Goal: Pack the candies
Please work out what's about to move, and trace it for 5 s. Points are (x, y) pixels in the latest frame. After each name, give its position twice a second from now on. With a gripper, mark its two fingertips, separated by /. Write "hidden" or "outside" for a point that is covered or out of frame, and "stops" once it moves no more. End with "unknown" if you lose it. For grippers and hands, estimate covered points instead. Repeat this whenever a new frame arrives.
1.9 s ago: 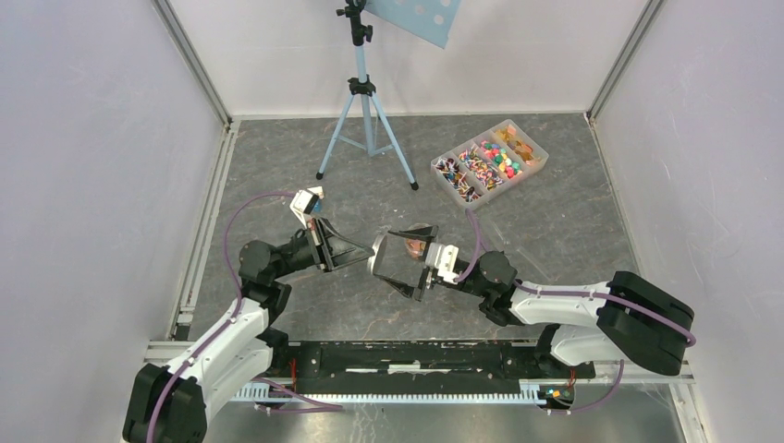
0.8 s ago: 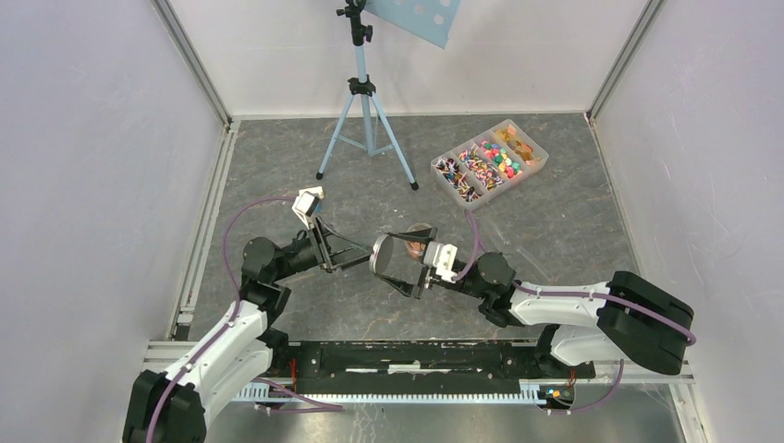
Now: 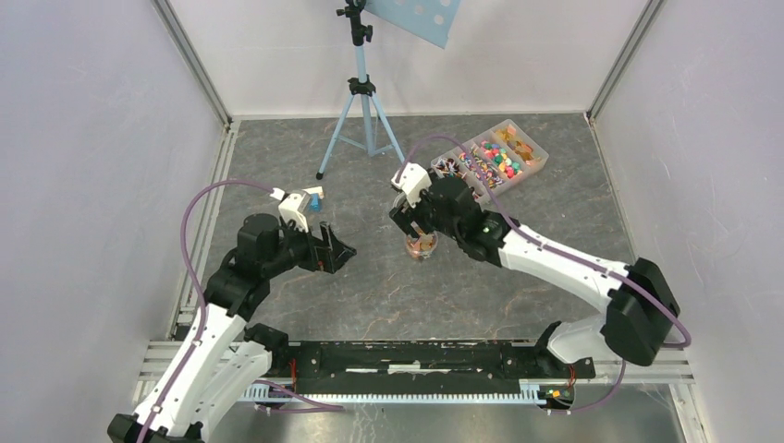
round silver lid: (410, 217) (415, 226) (419, 234) stops
robot's left gripper: (327, 243)/(354, 249) (319, 241)/(348, 249) (319, 242)/(347, 250) (319, 242)/(347, 250) (319, 242)/(347, 250) (312, 240)/(342, 245) (321, 241)/(347, 242) (352, 241)/(368, 235) (373, 237)/(387, 231) (379, 236)/(394, 230) (380, 235)/(395, 230)
robot's right gripper: (399, 219)/(422, 194) (416, 242)/(435, 218) (410, 244)/(428, 220) (412, 245)/(429, 222) (410, 249)/(428, 225) (412, 251)/(431, 226) stops

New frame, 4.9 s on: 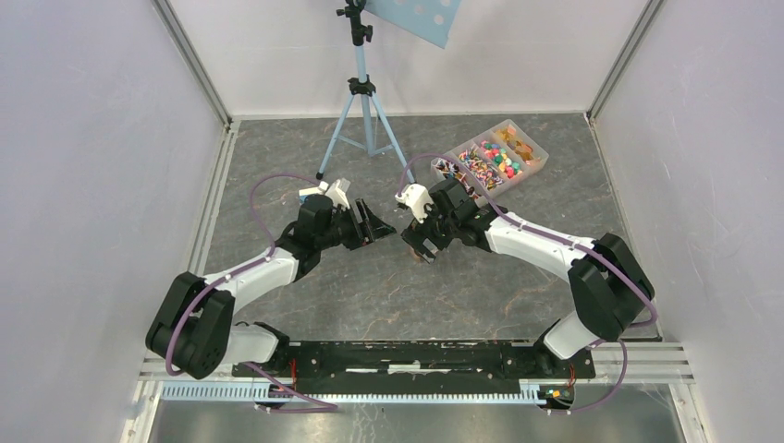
robot's left gripper: (380, 235)/(395, 230) (385, 237)/(400, 231) (396, 240)/(411, 235) (405, 243)/(417, 239) (407, 241)/(417, 238) (405, 241)/(420, 237) (403, 236)/(418, 233) (407, 237)/(415, 235) (401, 248)/(413, 243) (411, 246)/(417, 243) (404, 241)/(414, 237)
robot's right gripper: (417, 252)/(434, 225) (416, 254)/(432, 227) (415, 254)/(431, 228) (416, 255)/(432, 229) (428, 241)/(447, 215) (435, 234)/(445, 224) (433, 228)/(437, 225) (433, 230)/(439, 226) (434, 232)/(438, 229) (441, 242)/(443, 241) (438, 247)/(451, 242)

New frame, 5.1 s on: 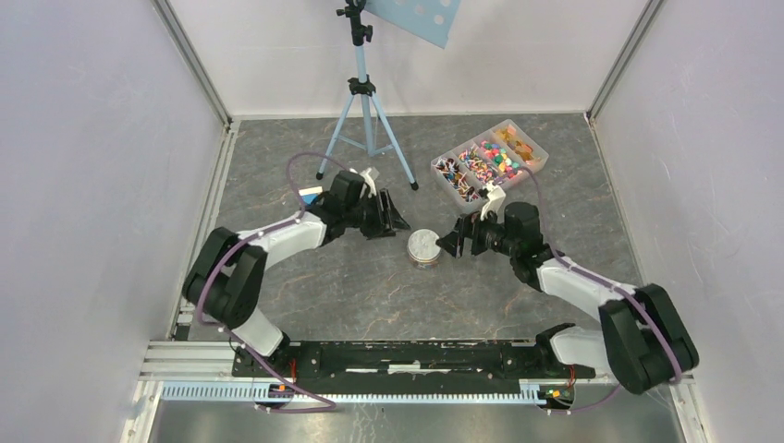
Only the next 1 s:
robot's left gripper: (396, 232)/(409, 227) (356, 183)/(384, 183) (313, 204)/(341, 214)
robot's right gripper: (437, 241)/(458, 232) (464, 197)/(495, 182) (489, 204)/(525, 190)

